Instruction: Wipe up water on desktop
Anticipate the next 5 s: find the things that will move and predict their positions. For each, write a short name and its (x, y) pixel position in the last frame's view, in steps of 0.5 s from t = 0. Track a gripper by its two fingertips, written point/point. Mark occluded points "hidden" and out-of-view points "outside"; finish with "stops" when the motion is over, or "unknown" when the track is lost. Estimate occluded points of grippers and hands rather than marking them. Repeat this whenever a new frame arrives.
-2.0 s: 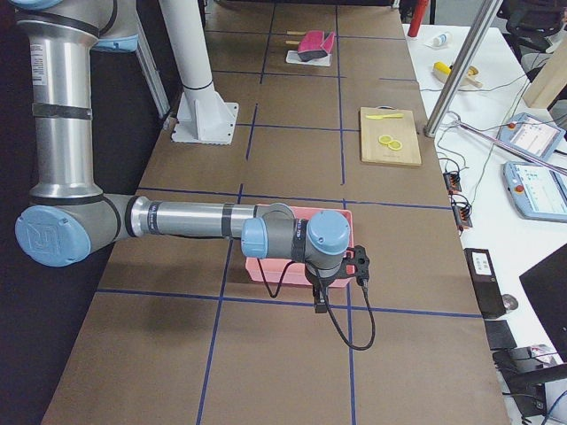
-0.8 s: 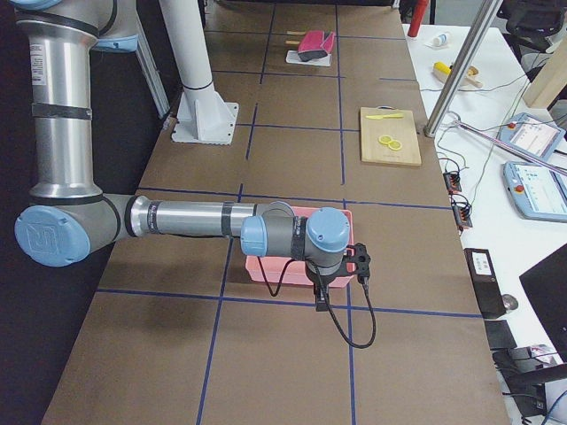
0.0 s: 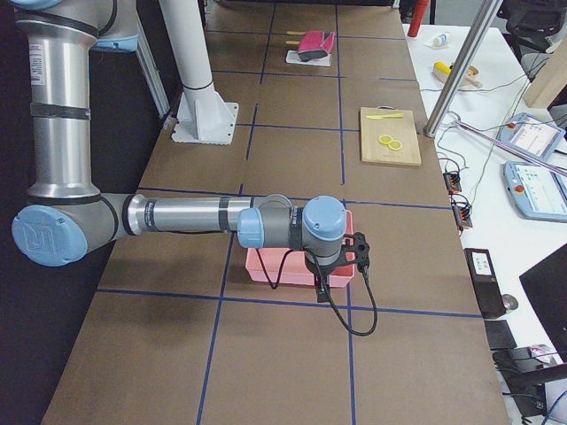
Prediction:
robot's left gripper: outside outside outside (330, 7)/(330, 10) (323, 21)/(324, 24) (324, 29)/(325, 32) stops
robot's right gripper: (317, 263)/(321, 295) (320, 255)/(324, 287) (319, 255)/(324, 287) (320, 251)/(325, 283) stops

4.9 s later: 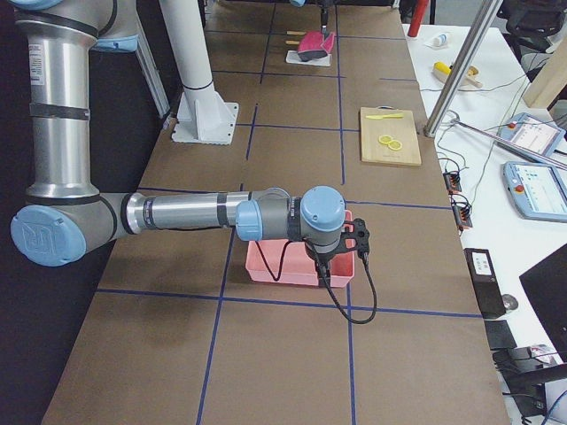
pink and grey cloth: (315, 45) (315, 45) (315, 45) (317, 39) (319, 32) (334, 33) (349, 37) (344, 52) (340, 66) (334, 80) (317, 80)
robot's left gripper: (324, 33)/(325, 34) (324, 34)/(324, 34) (324, 34)/(324, 34) (321, 31)/(321, 31) (325, 17)/(325, 17) (343, 11)/(343, 11) (357, 22)/(357, 22) (355, 42)/(356, 42) (349, 56)/(350, 56) (339, 63)/(339, 63) (320, 63)/(320, 63)
robot's right gripper: (319, 247)/(322, 279) (319, 247)/(323, 279) (319, 247)/(323, 278) (320, 246)/(324, 277) (324, 243)/(328, 275) (330, 227)/(334, 258) (346, 167)/(352, 192) (339, 102)/(344, 122) (311, 73)/(319, 90) (302, 70)/(312, 84) (299, 72)/(309, 86)

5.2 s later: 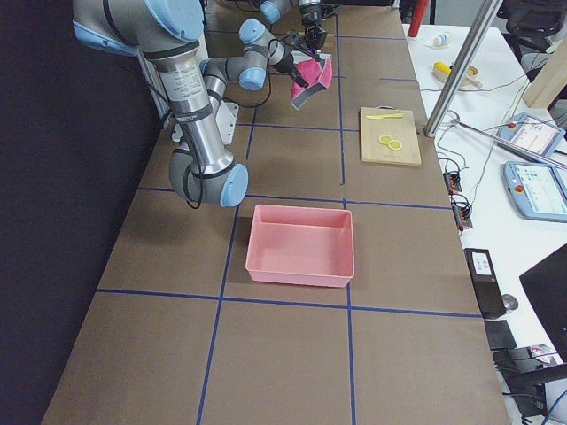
pink and grey cloth: (311, 81) (311, 81) (310, 81) (310, 81) (307, 86) (303, 91) (297, 102) (287, 120) (278, 138) (289, 148) (300, 156)
robot's left gripper: (318, 64)/(318, 63) (317, 63)/(317, 63) (317, 64)/(318, 64) (318, 65)/(318, 65) (314, 65)/(320, 63) (315, 58)/(327, 55) (320, 39)/(327, 42) (319, 24)/(322, 30) (322, 14)/(321, 23) stops
robot's right gripper: (297, 72)/(307, 86) (296, 73)/(306, 87) (300, 77)/(304, 83) (302, 79)/(302, 80) (302, 79)/(302, 79) (302, 81)/(303, 82) (295, 92)/(296, 92) (278, 114)/(278, 114) (273, 131)/(273, 132) (281, 142)/(281, 142) (302, 157)/(302, 158)

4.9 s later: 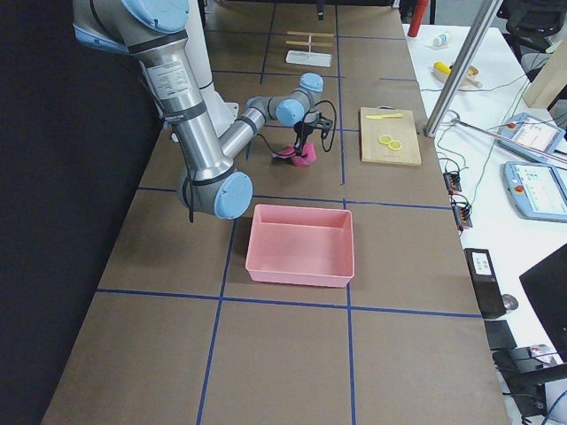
pink and grey cloth: (299, 155) (304, 161) (309, 166) (302, 164) (285, 153) (285, 153) (301, 162) (316, 172) (323, 166) (319, 151) (318, 180)
robot's left gripper: (323, 12)/(322, 21) (323, 11)/(323, 20) (324, 10)/(323, 19) (331, 3)/(329, 14) (335, 0)/(333, 11) stops
robot's right gripper: (298, 154)/(298, 154) (317, 172)/(317, 173) (314, 175)/(313, 175) (295, 162)/(295, 162) (271, 144)/(271, 144) (269, 143)/(269, 143) (294, 159)/(294, 159) (310, 168)/(310, 169) (324, 161)/(324, 161) (317, 143)/(316, 143) (316, 170)/(316, 171)

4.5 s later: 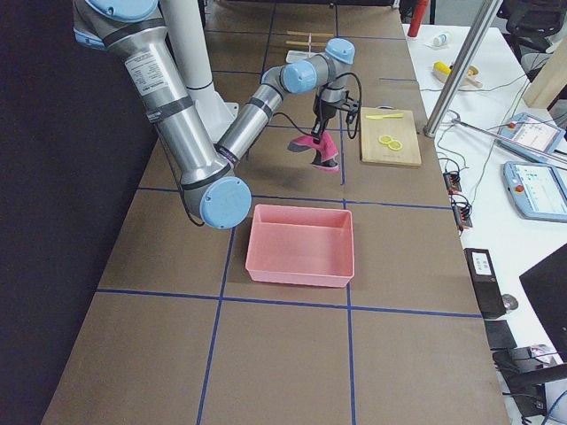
pink and grey cloth: (319, 150) (318, 179) (318, 208) (315, 230) (310, 245) (308, 252) (308, 252) (308, 252) hidden hidden hidden
robot's left gripper: outside/(332, 9) outside/(331, 8) outside/(327, 5) outside outside outside outside stops
robot's right gripper: (317, 143)/(317, 144) (316, 168)/(316, 168) (313, 208)/(313, 208) (314, 215)/(314, 216) (317, 205)/(317, 227) (323, 246)/(327, 276) (320, 267)/(323, 299) (313, 281)/(313, 314) (315, 284)/(315, 317) stops

